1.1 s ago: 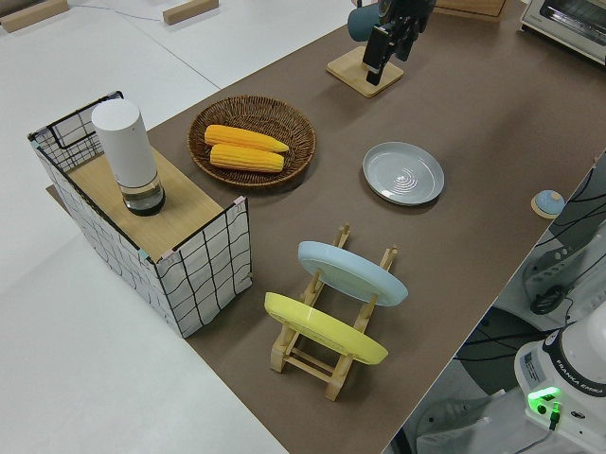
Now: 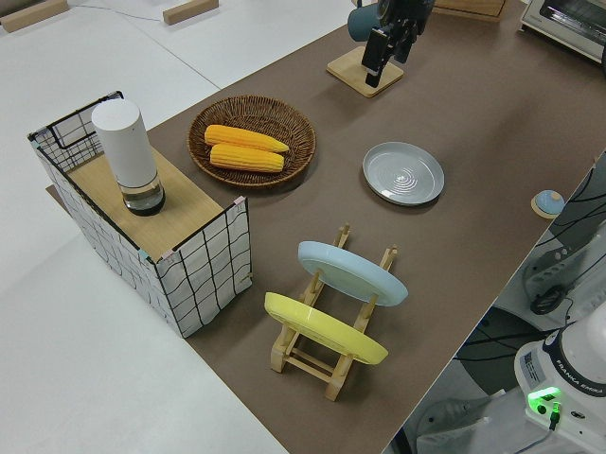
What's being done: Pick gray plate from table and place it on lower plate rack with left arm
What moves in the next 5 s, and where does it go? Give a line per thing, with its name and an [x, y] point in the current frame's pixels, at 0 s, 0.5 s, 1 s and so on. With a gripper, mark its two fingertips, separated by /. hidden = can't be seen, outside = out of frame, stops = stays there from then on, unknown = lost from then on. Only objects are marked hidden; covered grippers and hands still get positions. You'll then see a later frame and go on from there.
gray plate: [403, 173] [403, 173] [403, 173] [403, 173] [403, 173] [405, 174] [406, 176] [407, 163] [408, 145] stops
black robot gripper: [371, 86]/[382, 71] [367, 118]/[378, 101] [372, 148]/[382, 131] [379, 178]/[388, 160] [385, 208]/[394, 190] [388, 209]/[394, 196] [390, 206]/[393, 199] [392, 189]/[394, 183] [393, 167]/[395, 161] [393, 156]/[395, 150] [392, 152]/[395, 146]

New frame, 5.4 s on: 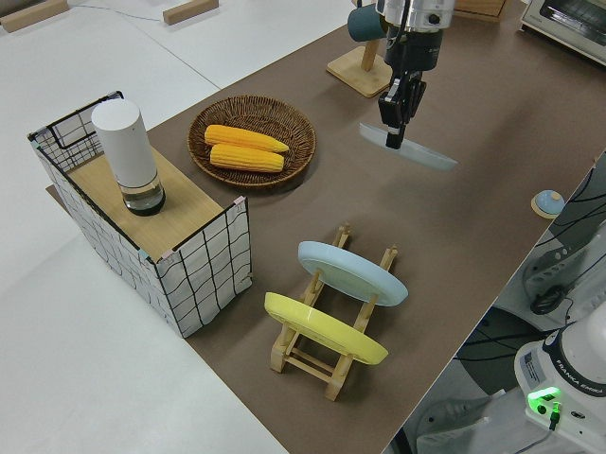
gray plate: [408, 148] [396, 168] [388, 178] [380, 188] [371, 209] [367, 221] [368, 225] [370, 228] stops
black robot gripper: [392, 149]/[395, 143] [387, 151]/[390, 146] [386, 157]/[389, 153] [385, 168]/[387, 164] [376, 190]/[379, 186] [373, 204]/[375, 200] [372, 197]/[377, 193] [373, 177]/[381, 173] [373, 157]/[384, 153] [382, 131]/[393, 122] [393, 107]/[401, 93]

